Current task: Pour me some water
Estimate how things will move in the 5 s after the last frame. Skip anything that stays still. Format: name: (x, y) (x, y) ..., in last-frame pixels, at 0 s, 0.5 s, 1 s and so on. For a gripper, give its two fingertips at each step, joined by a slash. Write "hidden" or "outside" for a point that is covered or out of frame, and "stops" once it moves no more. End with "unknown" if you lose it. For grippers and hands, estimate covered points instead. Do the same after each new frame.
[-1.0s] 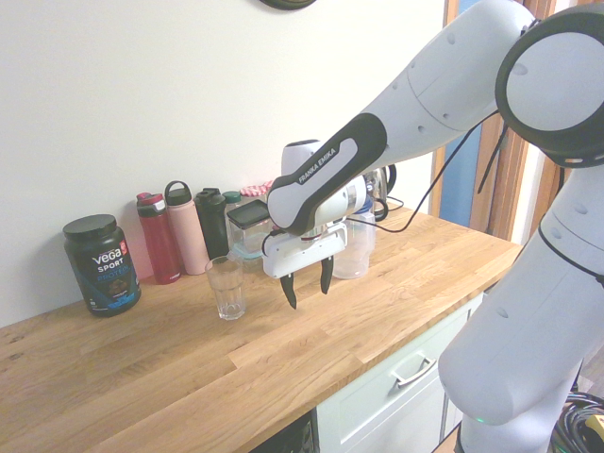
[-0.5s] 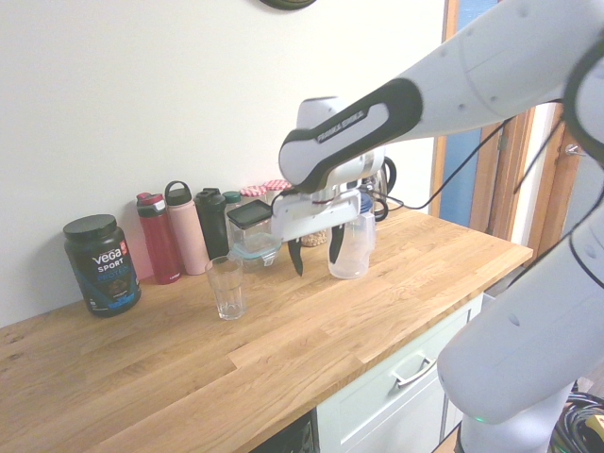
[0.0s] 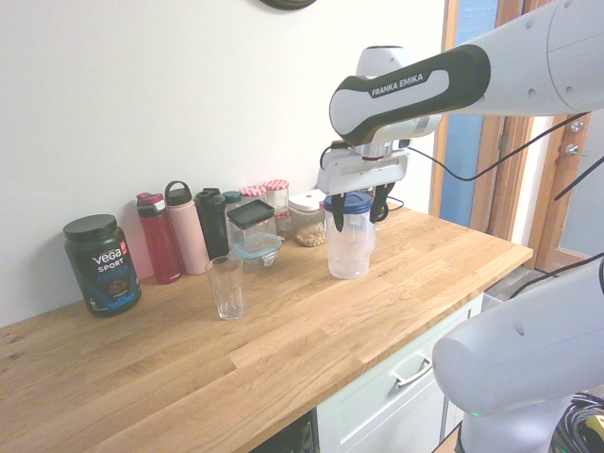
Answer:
clear pitcher with blue lid: (349, 235) (349, 235) (349, 235) (349, 235) (349, 236) (347, 238) (322, 216) (292, 212) (278, 235) (274, 247) (284, 248)
robot gripper with black fingers: (340, 232)/(373, 223) (361, 237)/(391, 230) (355, 238)/(383, 229) (357, 236)/(376, 228) (361, 233)/(374, 226) (361, 230)/(369, 225) (343, 202)/(350, 199) (317, 191)/(321, 188) (294, 208)/(296, 204) (280, 220)/(283, 216) (282, 222)/(286, 217)

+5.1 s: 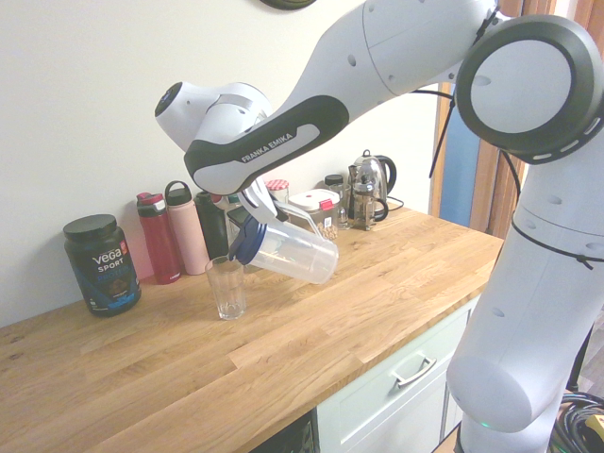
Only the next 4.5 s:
clear pitcher with blue lid: (285, 248) (284, 241) (281, 243) (277, 238) (305, 225) (348, 223) (344, 206) (357, 212) (352, 227) (350, 232)
robot gripper with black fingers: (282, 222)/(286, 217) (278, 214)/(282, 210) (275, 217)/(279, 213) (274, 211)/(279, 207) (316, 199)/(320, 195) (367, 204)/(371, 200) (364, 199)/(370, 195) (373, 210)/(380, 206) (368, 224)/(376, 220) (367, 230)/(379, 225)

